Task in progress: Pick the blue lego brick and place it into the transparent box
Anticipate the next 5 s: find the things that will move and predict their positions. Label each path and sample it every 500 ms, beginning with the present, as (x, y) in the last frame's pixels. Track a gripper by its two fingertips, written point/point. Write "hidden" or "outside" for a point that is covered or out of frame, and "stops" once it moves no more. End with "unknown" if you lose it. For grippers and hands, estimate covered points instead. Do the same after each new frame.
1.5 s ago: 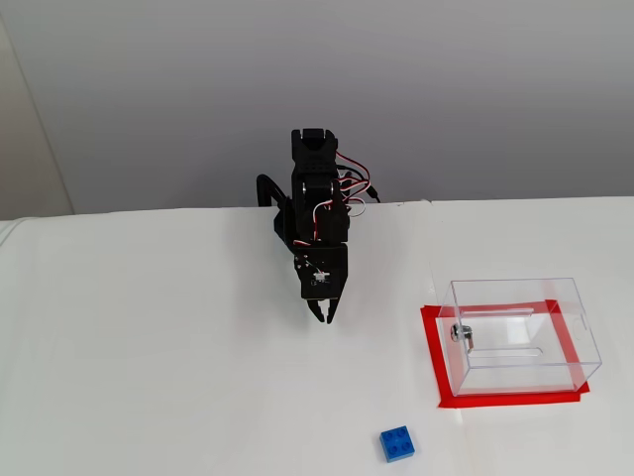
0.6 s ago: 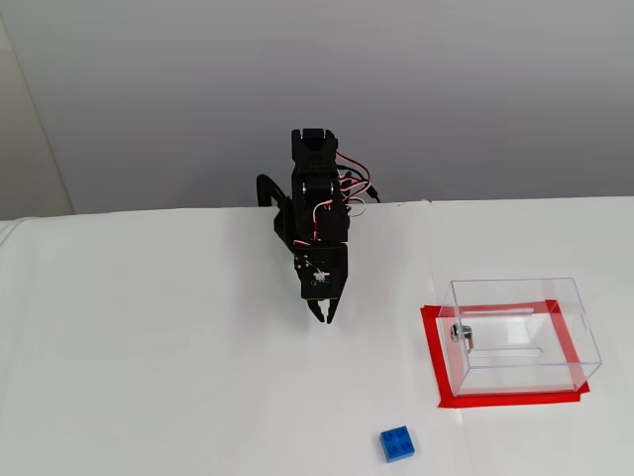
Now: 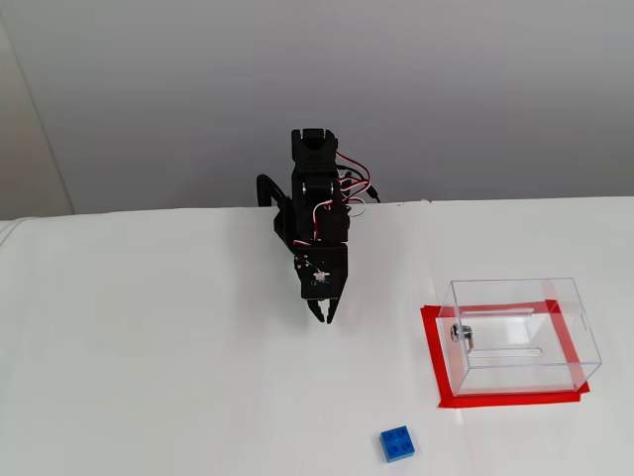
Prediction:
gripper: (325, 319)/(325, 319) (325, 319)/(325, 319) (325, 319)/(325, 319) (325, 319)/(325, 319) (325, 319)/(325, 319) (325, 319)/(325, 319) (325, 319)/(325, 319) (326, 317)/(326, 317) (333, 313)/(332, 313) (336, 301)/(335, 301) (339, 290)/(339, 290)

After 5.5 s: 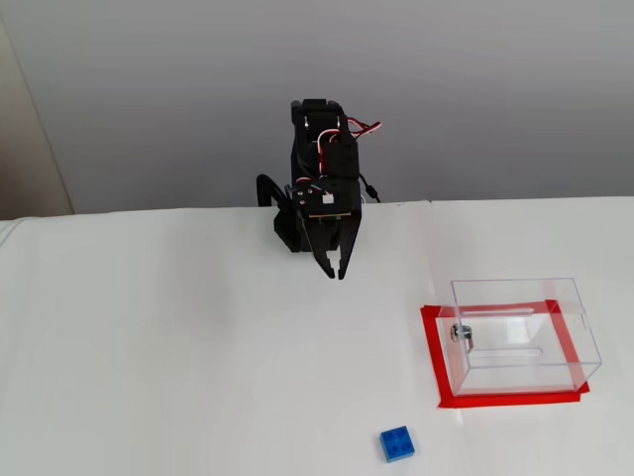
gripper: (344, 289)/(343, 289) (356, 310)/(356, 310) (358, 339)/(357, 339) (355, 348)/(323, 350) (379, 370)/(345, 376) (396, 385)/(365, 393) (401, 401)/(371, 410) (399, 407)/(370, 415) (395, 415)/(367, 423) (392, 427)/(364, 435) (407, 427)/(379, 436)

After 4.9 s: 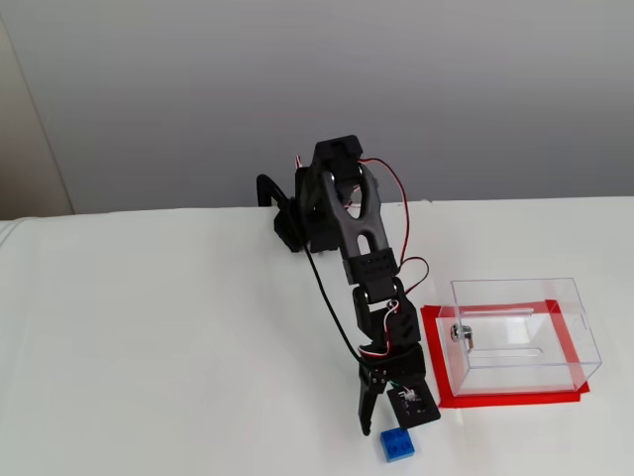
blue lego brick: (397, 444) (397, 444) (397, 444) (397, 444) (398, 444) (405, 436) (412, 428) (419, 420) (410, 377) (402, 322) (422, 297)
gripper: (406, 425)/(378, 435) (405, 430)/(376, 438) (409, 438)/(381, 446) (410, 442)/(383, 450) (409, 444)/(390, 449) (409, 443)/(392, 448) (417, 441)/(400, 446) (430, 421)/(413, 427) (421, 382)/(402, 388) (414, 333)/(395, 338) (435, 307)/(417, 314)

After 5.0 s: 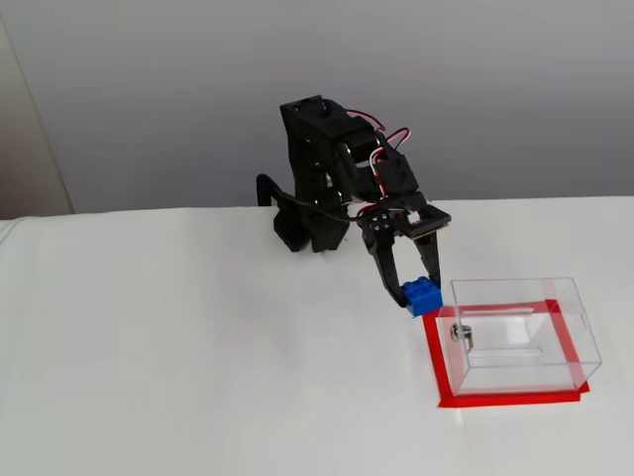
blue lego brick: (422, 297) (485, 289) (529, 283) (543, 285) (546, 289) (539, 313) (536, 372) stops
gripper: (435, 307)/(417, 314) (498, 295)/(484, 306) (536, 285)/(526, 297) (546, 291)/(537, 304) (552, 288)/(543, 301) (553, 288)/(541, 307) (553, 288)/(540, 308) (547, 299)/(534, 316) (530, 296)/(529, 297) (460, 295)/(460, 295) (390, 295)/(389, 295)

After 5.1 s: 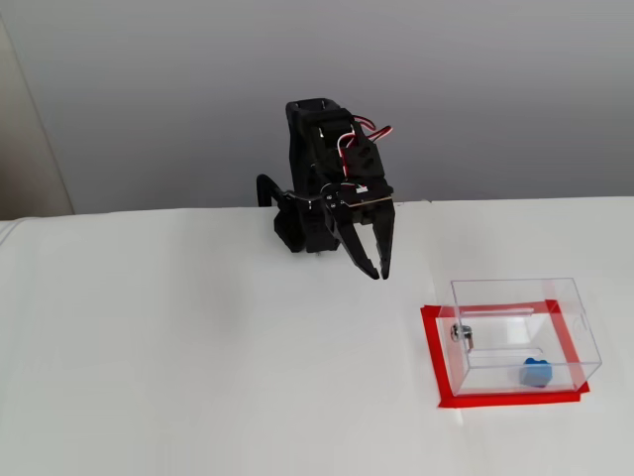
gripper: (379, 294)/(379, 294) (350, 301)/(350, 301) (335, 309)/(334, 309) (331, 319)/(331, 319) (326, 326)/(326, 326) (324, 327)/(324, 327) stops

